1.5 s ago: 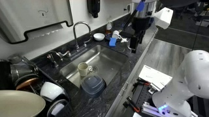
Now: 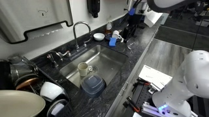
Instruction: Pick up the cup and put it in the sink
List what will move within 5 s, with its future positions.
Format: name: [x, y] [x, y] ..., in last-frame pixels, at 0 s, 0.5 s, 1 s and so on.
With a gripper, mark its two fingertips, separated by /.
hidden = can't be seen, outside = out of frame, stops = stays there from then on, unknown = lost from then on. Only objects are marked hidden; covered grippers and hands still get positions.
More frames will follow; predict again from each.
gripper: [131, 35]/[125, 42] [134, 34]/[127, 40] [138, 33]/[130, 37] [140, 31]/[131, 35] [139, 31]/[131, 35] [134, 34]/[126, 38] [139, 36]/[132, 40] [140, 35]/[136, 40] [137, 36]/[134, 41] [134, 40]/[131, 44] [134, 41]/[131, 45]

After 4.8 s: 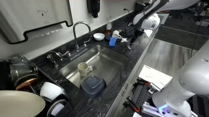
clear plastic cup: [133, 44] [132, 44] [132, 44] [131, 42] [128, 40] [120, 41] [112, 48] [108, 57] [106, 61] stops
gripper: [134, 41]/[131, 45] [132, 43]/[130, 46] [130, 44]/[129, 45] [128, 46]/[128, 46] [125, 43]/[125, 43] [116, 43]/[116, 44] [109, 51]/[109, 51] [105, 61]/[105, 61] [105, 64]/[104, 65] [106, 57]/[104, 60] [110, 48]/[107, 52]

